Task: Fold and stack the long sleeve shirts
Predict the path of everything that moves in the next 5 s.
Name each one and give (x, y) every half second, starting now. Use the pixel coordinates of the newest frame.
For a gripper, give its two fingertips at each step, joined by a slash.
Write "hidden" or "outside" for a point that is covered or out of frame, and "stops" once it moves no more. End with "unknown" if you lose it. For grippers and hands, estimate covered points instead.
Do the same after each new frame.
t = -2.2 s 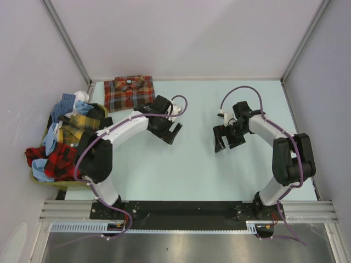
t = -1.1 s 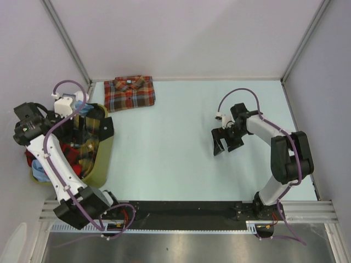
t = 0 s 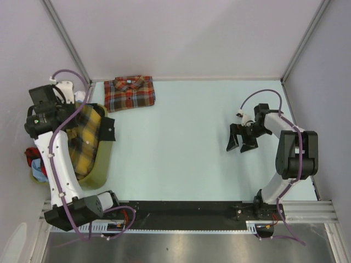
yellow plaid long sleeve shirt: (81, 140) (63, 111) (93, 92) (183, 86) (205, 95) (211, 142) (211, 142) (214, 143) (231, 146) (229, 165) (229, 167)
robot's left gripper: (71, 121)/(71, 121) (31, 70)/(31, 70) (97, 12)/(97, 12) (196, 4)/(196, 4) (136, 68)/(151, 79) (143, 136)/(151, 145) (125, 131)/(138, 132) (132, 128)/(136, 129) (226, 142)/(226, 142) (176, 141)/(179, 149) (169, 125)/(177, 130)
robot's right gripper: (227, 150)/(240, 151) (228, 147)/(240, 149) (229, 138)/(241, 140) (240, 130)/(251, 133) (261, 121)/(274, 124) (241, 148)/(247, 145) (228, 147)/(233, 143) (246, 129)/(252, 127) (272, 112)/(278, 112) (241, 139)/(247, 137) (217, 156)/(224, 154)

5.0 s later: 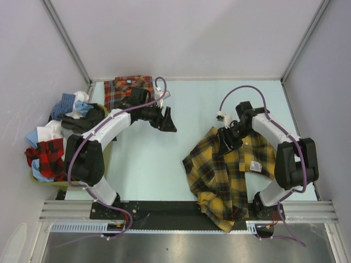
yellow plaid long sleeve shirt: (229, 167) (230, 165) (235, 154) (202, 149) (224, 149) (235, 143) (236, 138) (228, 134) (209, 133) (209, 146) (211, 150)
robot's left gripper: (169, 126)/(176, 130) (188, 137)/(196, 142) (201, 147)/(201, 147) (167, 154)/(169, 157) (184, 129)/(188, 142) (172, 176)/(172, 177) (200, 132)/(202, 149) (211, 150)/(210, 157) (167, 148)/(170, 169) (171, 128)/(178, 143) (173, 121)/(174, 135)
robot's right gripper: (218, 155)/(224, 153) (219, 148)/(219, 148) (231, 126)/(231, 126) (237, 136)/(237, 136) (262, 136)/(262, 136) (265, 99)/(265, 99) (257, 96)/(257, 96) (221, 80)/(221, 80) (239, 89)/(239, 89) (241, 124)/(241, 124) (250, 123)/(250, 123)

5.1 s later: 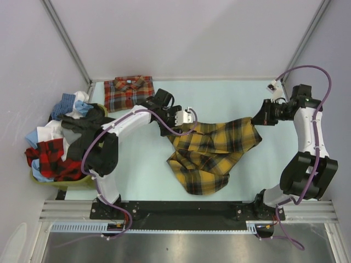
yellow plaid long sleeve shirt: (211, 151) (212, 150) (212, 150) (208, 150) (203, 150) (201, 150) (203, 147) (205, 145) (205, 144) (203, 138) (207, 113)
robot's left gripper: (173, 121)/(173, 135) (174, 128)/(173, 143) (176, 124)/(176, 125) (151, 120)/(151, 120) (147, 132)/(147, 132) (147, 133)/(147, 133) (147, 133)/(147, 133) (147, 131)/(147, 131) (147, 130)/(147, 130) (147, 120)/(147, 120) (146, 75)/(146, 75)
robot's right gripper: (250, 123)/(250, 123) (256, 121)/(256, 121) (256, 119)/(256, 119) (245, 109)/(246, 109) (238, 127)/(249, 122) (211, 133)/(218, 123) (230, 94)/(230, 94) (252, 116)/(258, 120) (244, 130)/(247, 136) (254, 119)/(254, 119) (280, 69)/(280, 69)

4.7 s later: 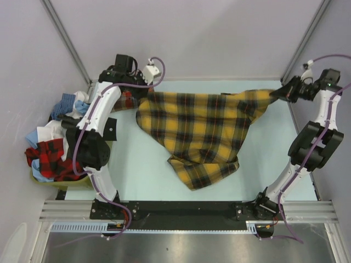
yellow plaid long sleeve shirt: (201, 129) (212, 101) (227, 74) (242, 73) (224, 92) (216, 122) (208, 151) (207, 155) (208, 154) (207, 151) (206, 149)
robot's left gripper: (148, 96)/(148, 96) (144, 59)/(144, 59) (138, 33)/(138, 33) (108, 23)/(108, 23) (118, 20)/(118, 20) (158, 95)/(161, 98) (150, 91)/(155, 95) (153, 95)/(160, 101) (153, 97)/(159, 103) (154, 94)/(160, 100) (158, 92)/(164, 98)
robot's right gripper: (270, 94)/(270, 94) (287, 50)/(287, 50) (323, 11)/(323, 11) outside outside (249, 96)/(258, 91) (278, 88)/(288, 84) (270, 128)/(278, 126) (269, 118)/(269, 118) (270, 68)/(270, 68) (259, 47)/(259, 47)

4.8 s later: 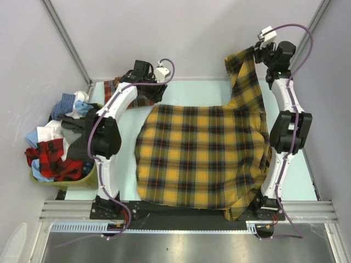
yellow plaid long sleeve shirt: (206, 149) (206, 150) (206, 150) (204, 145) (203, 140) (202, 141) (201, 148) (201, 155) stops
robot's left gripper: (155, 94)/(161, 100) (161, 96)/(164, 102) (160, 101)/(162, 106) (160, 107)/(161, 109) (157, 97)/(157, 97) (151, 91)/(151, 91) (147, 102)/(147, 102) (143, 124)/(143, 124) (142, 129)/(142, 135) (144, 122)/(148, 127) (155, 114)/(158, 118)
robot's right gripper: (252, 47)/(252, 47) (260, 53)/(260, 53) (257, 59)/(257, 59) (257, 61)/(257, 61) (262, 45)/(262, 45) (259, 55)/(259, 55) (260, 75)/(260, 75) (255, 121)/(255, 121) (220, 136)/(220, 136) (198, 139)/(196, 123) (262, 119)/(267, 117)

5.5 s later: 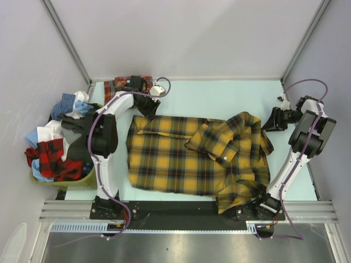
robot's left gripper: (151, 113)/(155, 117) (150, 113)/(154, 117) (148, 118)/(148, 118) (146, 118)/(146, 118) (150, 111)/(154, 115) (170, 115)/(173, 120) (168, 120)/(170, 124) (173, 130)/(175, 136) (200, 134)/(203, 144) (232, 143)/(236, 160) (231, 145)/(233, 152)
robot's right gripper: (262, 129)/(266, 130) (258, 128)/(260, 131) (270, 133)/(270, 133) (281, 131)/(285, 134) (263, 112)/(272, 109) (249, 119)/(253, 115) (264, 125)/(264, 125) (264, 141)/(266, 141) (269, 126)/(275, 126) (256, 130)/(261, 131) (258, 130)/(264, 132)

